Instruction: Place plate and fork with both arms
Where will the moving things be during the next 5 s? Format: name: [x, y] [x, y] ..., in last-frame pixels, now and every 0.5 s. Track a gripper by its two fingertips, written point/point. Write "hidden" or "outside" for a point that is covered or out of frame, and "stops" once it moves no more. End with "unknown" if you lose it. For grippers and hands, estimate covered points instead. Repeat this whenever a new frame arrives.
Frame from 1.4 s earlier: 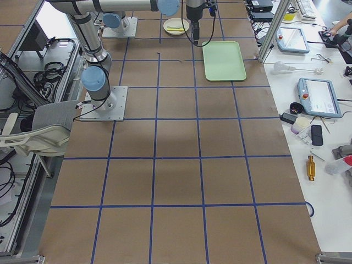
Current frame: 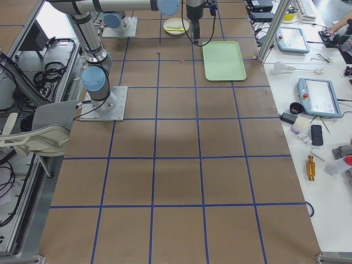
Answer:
cream round plate: [176, 26] [176, 26] [176, 26] [176, 26] [176, 26] [176, 26] [176, 26] [176, 26] [180, 23] [183, 20] [188, 19]
yellow plastic fork: [175, 29] [175, 29] [175, 29] [175, 29] [175, 29] [175, 29] [175, 29] [176, 29] [179, 26] [183, 24] [188, 23]
pale green spoon: [175, 27] [175, 27] [175, 27] [175, 27] [175, 27] [175, 27] [175, 27] [175, 27] [179, 24] [183, 22] [188, 22]
robot's left gripper: outside outside outside outside outside [178, 9]/[180, 12] [176, 18]/[178, 20] [175, 20]/[177, 23] [175, 22]/[176, 23] [176, 21]/[177, 21] [185, 12]/[185, 12]

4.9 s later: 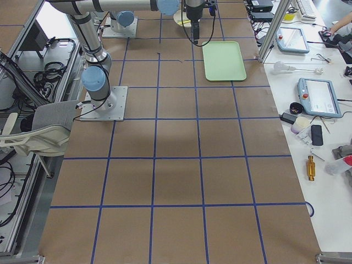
cream round plate: [186, 18] [198, 26] [210, 34] [221, 43] [220, 50] [220, 58] stops
yellow plastic fork: [186, 21] [198, 30] [209, 38] [219, 47] [219, 54] [218, 61] stops
pale green spoon: [185, 20] [197, 28] [208, 36] [218, 44] [218, 51] [217, 59] stops
robot's left gripper: [182, 13]/[183, 13] [198, 10]/[198, 11] [215, 20]/[215, 20] [221, 36]/[221, 36] [221, 47]/[221, 47] [221, 52]/[221, 52] [224, 50]/[222, 52] [222, 29]/[220, 33] outside/[210, 2] outside outside
robot's right gripper: [194, 33]/[196, 44] [194, 33]/[196, 44] [194, 33]/[196, 44] [194, 33]/[196, 44] [194, 33]/[196, 44] [194, 33]/[196, 44] [194, 33]/[196, 44] [196, 33]/[198, 43] [205, 39]/[205, 49] [216, 49]/[213, 59] [219, 55]/[216, 64]

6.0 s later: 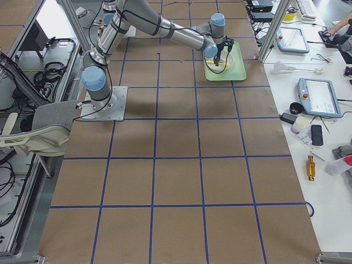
yellow plastic fork: [217, 63] [217, 63] [217, 63] [217, 62] [218, 62] [221, 67] [222, 70] [220, 73] [219, 75] stops
robot's right gripper: [218, 60]/[217, 66] [216, 61]/[215, 66] [215, 62]/[214, 67] [214, 63]/[214, 65] [215, 61]/[214, 63] [218, 64]/[218, 66] [218, 71]/[218, 74] [217, 74]/[217, 76] [216, 73]/[216, 77] [217, 68]/[217, 78] [216, 61]/[215, 71]

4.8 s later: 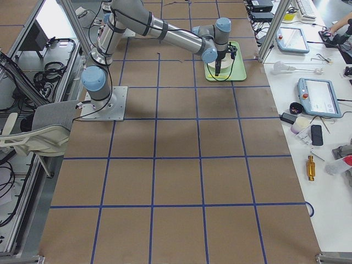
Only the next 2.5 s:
robot's right gripper: [217, 66]/[216, 76] [214, 53]/[214, 63] [206, 37]/[206, 47] [195, 33]/[197, 43] stops

